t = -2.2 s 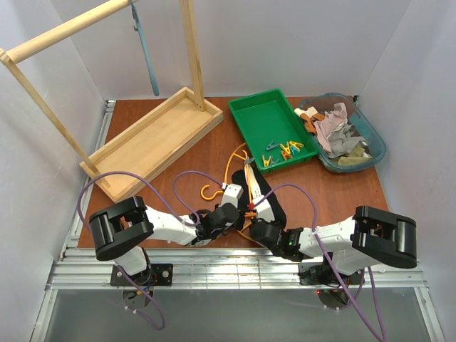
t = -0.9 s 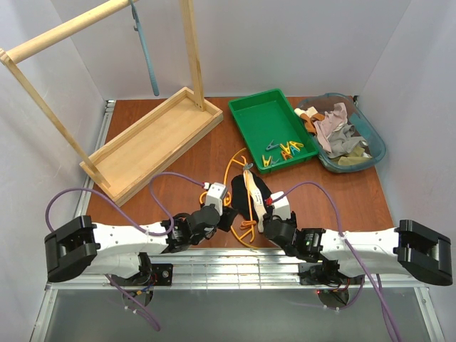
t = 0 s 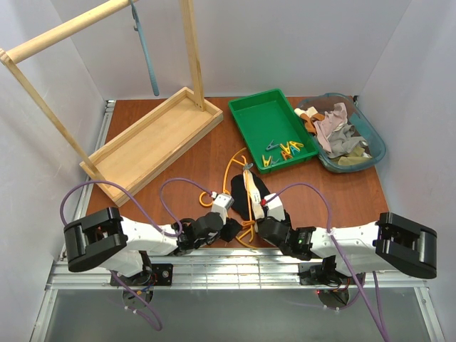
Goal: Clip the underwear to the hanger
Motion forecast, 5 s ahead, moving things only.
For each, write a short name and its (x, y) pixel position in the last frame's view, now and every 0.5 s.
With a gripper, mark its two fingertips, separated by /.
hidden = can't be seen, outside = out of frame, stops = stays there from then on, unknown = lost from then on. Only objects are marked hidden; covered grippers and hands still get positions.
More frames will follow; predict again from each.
left gripper: (242, 225)/(235, 237) (240, 224)/(234, 234) (234, 207)/(228, 219) (218, 168)/(212, 186) (222, 178)/(216, 192) (228, 194)/(223, 205) (235, 212)/(231, 222) (238, 217)/(233, 226) stops
right gripper: (257, 227)/(261, 220) (253, 227)/(258, 220) (252, 227)/(257, 220) (254, 200)/(254, 190) (269, 221)/(268, 207) (261, 227)/(260, 216) (258, 232)/(258, 223) (259, 232)/(260, 223) (262, 233)/(263, 224) stops

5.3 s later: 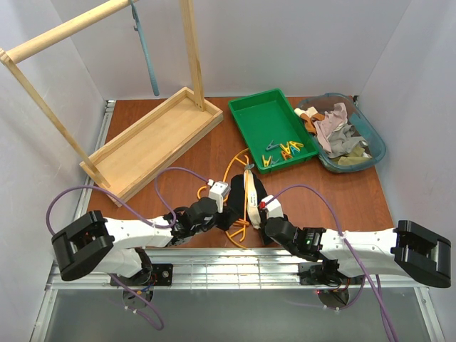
orange plastic hanger: (232, 198) (232, 198) (232, 198) (232, 198) (234, 197) (235, 197) (236, 197) (237, 197) (238, 196) (239, 195) (242, 195)
black underwear with cream waistband: (252, 204) (252, 204) (252, 204) (253, 204) (254, 203) (255, 202) (257, 200) stops
orange clothespin: (241, 222) (241, 222) (241, 222) (242, 222) (245, 221) (248, 221) (251, 220) (252, 219) (253, 218) (254, 217) (258, 216)
left gripper: (239, 215)/(234, 224) (238, 216)/(234, 225) (237, 217)/(234, 225) (239, 217)/(237, 224) (242, 215)/(240, 223) (244, 215)/(242, 223) (247, 215)/(245, 222) (249, 215)/(246, 222) (250, 215)/(248, 221) (252, 214)/(250, 220) (256, 213)/(253, 219)
right gripper: (262, 237)/(261, 228) (262, 237)/(261, 228) (262, 237)/(261, 228) (261, 238)/(260, 229) (262, 238)/(261, 229) (259, 232)/(260, 225) (259, 227)/(261, 220) stops

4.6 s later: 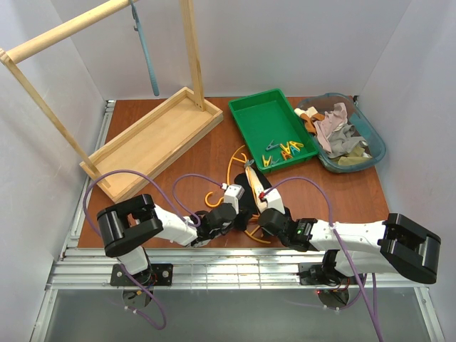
orange plastic hanger: (239, 195) (242, 194) (242, 195) (237, 195) (233, 197) (233, 197) (233, 197) (232, 197) (225, 195) (219, 190) (212, 184)
black underwear with cream waistband: (259, 199) (260, 198) (260, 198) (257, 199) (255, 203) (254, 203) (254, 203) (253, 202) (247, 199) (240, 199) (230, 202)
grey-teal clothespin: (249, 163) (249, 162) (249, 162) (249, 163) (249, 165) (249, 165) (249, 165) (247, 165) (236, 162) (229, 160) (226, 160)
orange clothespin: (254, 217) (259, 215) hidden hidden (244, 224) (243, 224) hidden hidden hidden hidden hidden
left gripper: (252, 214)/(250, 220) (256, 213)/(254, 219) (259, 216)/(256, 223) (259, 222)/(255, 230) (241, 221)/(237, 228) (221, 187)/(217, 202) (209, 186)/(205, 201) (206, 185)/(202, 200) (201, 182)/(195, 199) (193, 180)/(186, 199) (184, 180)/(177, 200)
right gripper: (259, 224)/(261, 218) (261, 224)/(263, 218) (261, 224)/(263, 218) (263, 226)/(264, 219) (268, 226)/(269, 212) (244, 241)/(239, 228) (226, 248)/(217, 233) (225, 244)/(218, 232) (223, 242)/(217, 231) (225, 233)/(219, 223) (227, 216)/(224, 208)

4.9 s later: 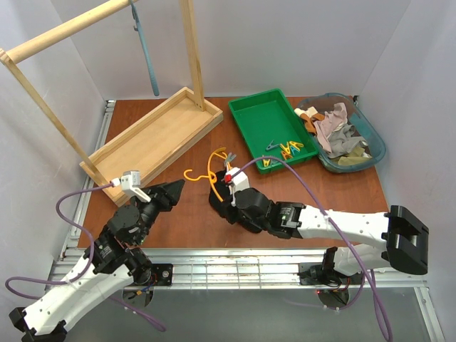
orange plastic hanger: (214, 181) (202, 194) (189, 207) (179, 217) stops
black underwear with cream waistband: (232, 201) (222, 206) (212, 211) (204, 215) stops
grey-teal clothespin: (229, 158) (210, 167) (191, 176) (176, 183) stops
left gripper: (185, 180)/(177, 200) (181, 180)/(176, 201) (178, 181)/(174, 201) (176, 181)/(172, 202) (172, 182)/(170, 202) stops
right gripper: (229, 218)/(226, 210) (216, 210)/(217, 201) (203, 203)/(209, 192) (194, 217)/(195, 209) (187, 253)/(181, 244) (180, 258)/(173, 249) (180, 259)/(173, 249) (181, 259)/(175, 250) (180, 260)/(175, 252) (180, 260)/(176, 252) (188, 259)/(185, 253)

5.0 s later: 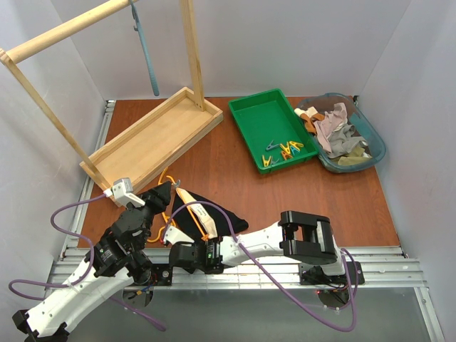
orange plastic hanger: (178, 217) (181, 208) (185, 199) (199, 145) (197, 111) (191, 76) (191, 51) (190, 87) (190, 123) (182, 129) (173, 132)
black underwear with cream waistband: (205, 216) (208, 209) (210, 202) (205, 158) (201, 125) (192, 93) (187, 75) (189, 106) (191, 137) (181, 144) (169, 148)
grey-teal clothespin: (176, 185) (183, 176) (190, 168) (210, 116) (199, 82) (184, 49) (178, 28) (175, 62) (172, 95) (161, 100) (149, 102)
orange clothespin: (204, 238) hidden hidden hidden (208, 124) (206, 103) (203, 82) (205, 117) (208, 152) (204, 158) (198, 162)
left gripper: (171, 182)/(169, 202) (165, 181)/(163, 202) (159, 180)/(157, 202) (156, 179)/(154, 202) (157, 179)/(156, 202) (160, 179)/(159, 201) (165, 173)/(165, 194) (176, 149)/(182, 162) (187, 125)/(199, 130) (191, 134)/(202, 136) (191, 138)/(200, 140)
right gripper: (189, 259)/(185, 253) (194, 252)/(190, 246) (199, 245)/(195, 239) (212, 190)/(209, 185) (205, 149)/(205, 145) (199, 109)/(199, 106) (200, 84)/(200, 81) (204, 121)/(204, 117) (207, 157)/(207, 154) (203, 166)/(204, 163) (202, 174)/(203, 170)

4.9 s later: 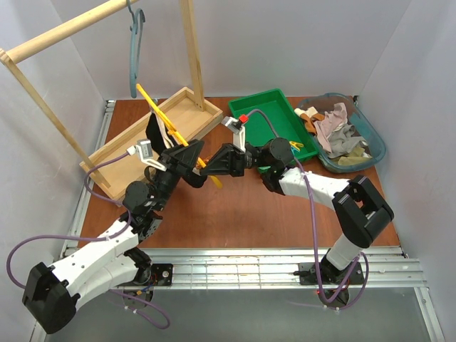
orange plastic hanger: (177, 134) (157, 122) (136, 110) (116, 98) (107, 81) (98, 63) (94, 56) (95, 58) (98, 68) stops
black underwear with cream waistband: (173, 150) (155, 140) (137, 130) (118, 120) (112, 107) (105, 95) (103, 90) (103, 91) (108, 98) (111, 106) (113, 107)
grey-teal clothespin: (153, 104) (131, 95) (109, 87) (87, 78) (77, 63) (67, 47) (63, 41) (64, 43) (65, 51) (68, 60) (72, 60)
orange clothespin: (202, 164) (184, 152) (166, 141) (148, 129) (140, 108) (132, 87) (128, 79) (127, 81) (123, 89) (129, 86) (128, 86)
blue plastic hanger: (135, 46) (143, 43) (150, 40) (157, 37) (152, 40) (146, 43) (142, 41) (140, 38) (146, 40) (147, 43) (146, 45)
left gripper: (194, 140)/(204, 142) (178, 128)/(185, 131) (162, 116)/(166, 121) (146, 103)/(147, 110) (133, 81)/(133, 88) (120, 58)/(119, 67) (115, 49)/(114, 58) (116, 50)/(115, 60) (120, 54)/(120, 71) (118, 97)/(131, 100) (121, 134)/(144, 127)
right gripper: (200, 173)/(201, 170) (208, 178)/(209, 170) (216, 183)/(217, 170) (224, 187)/(225, 170) (224, 188)/(227, 171) (225, 188)/(228, 171) (225, 188)/(229, 172) (226, 189)/(230, 172) (227, 189)/(232, 171) (243, 179)/(258, 164) (262, 178)/(273, 161)

